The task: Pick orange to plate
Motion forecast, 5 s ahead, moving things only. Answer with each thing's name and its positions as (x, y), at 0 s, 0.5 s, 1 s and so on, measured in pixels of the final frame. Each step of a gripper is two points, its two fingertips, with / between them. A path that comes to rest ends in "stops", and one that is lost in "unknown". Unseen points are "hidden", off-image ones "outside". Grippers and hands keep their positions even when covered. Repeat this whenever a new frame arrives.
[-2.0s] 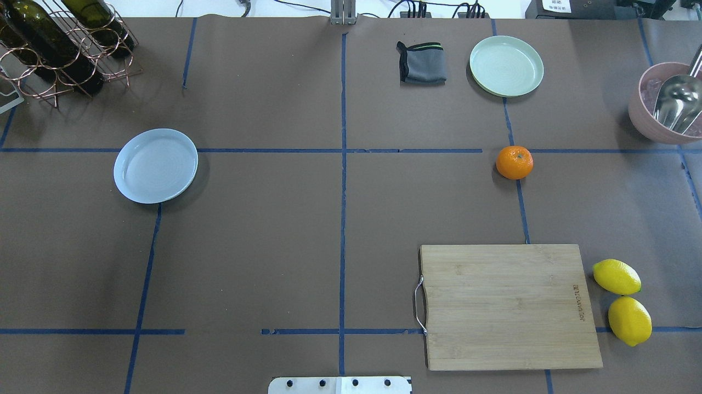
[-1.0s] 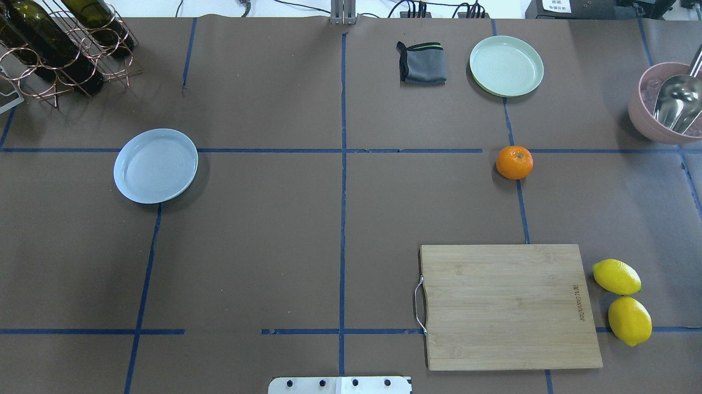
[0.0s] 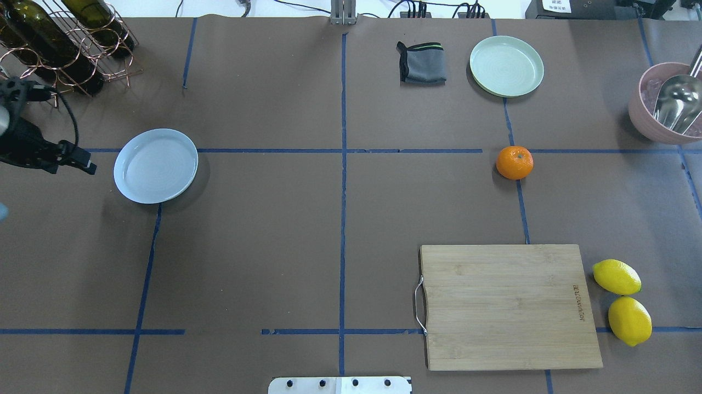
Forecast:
light blue plate: (156, 165) (156, 165) (156, 165) (184, 167) (271, 153) (336, 180) (346, 192) stops
robot's left gripper: (53, 169)/(89, 171) (90, 177)/(122, 176) (109, 185)/(130, 185) (137, 175)/(139, 175) (231, 160)/(232, 160) (297, 187)/(298, 186) (305, 196)/(307, 195) (300, 191)/(321, 186) (297, 191)/(319, 185) stops
robot's right gripper: outside outside outside outside outside outside outside (664, 172)/(693, 161) (550, 153)/(585, 148) (501, 146)/(539, 144) (502, 150)/(539, 150)

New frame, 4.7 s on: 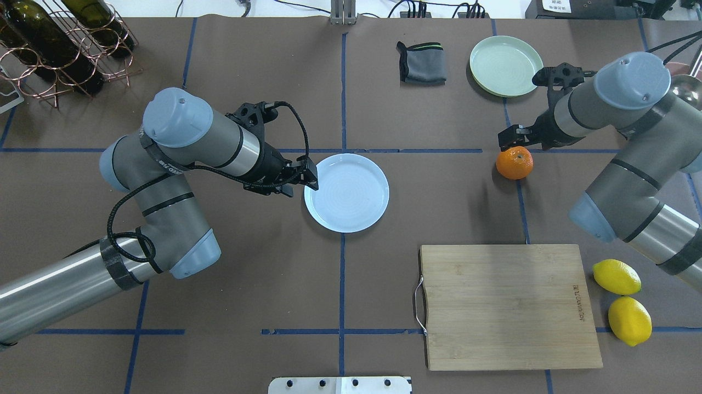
orange: (514, 162) (514, 162) (514, 162) (514, 162) (493, 164) (424, 173) (355, 182) (352, 186) stops
robot's left gripper: (292, 192)/(315, 186) (293, 192)/(316, 186) (292, 193)/(315, 186) (289, 194)/(313, 187) (289, 194)/(312, 187) (283, 191)/(307, 183) (268, 184)/(292, 177) stops
robot's right gripper: (502, 147)/(540, 146) (500, 152)/(537, 152) (495, 160)/(532, 159) (493, 166)/(529, 164) (492, 165)/(523, 163) (420, 151)/(451, 155) (341, 178)/(373, 188) (334, 188)/(365, 197) (333, 185)/(364, 194) stops

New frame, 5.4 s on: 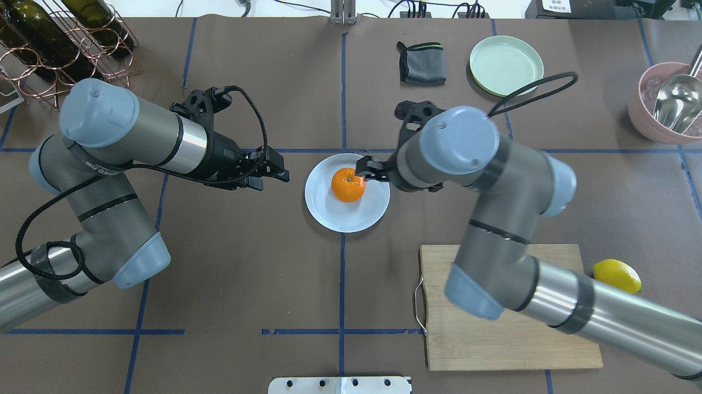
robot's left gripper: (262, 185)/(286, 177) (228, 176)/(251, 172) (149, 156)/(173, 158) (13, 118)/(48, 130) outside outside outside outside outside outside outside
robot's right gripper: (368, 177)/(410, 186) (510, 150)/(552, 151) (668, 122)/outside outside outside outside outside outside outside outside outside

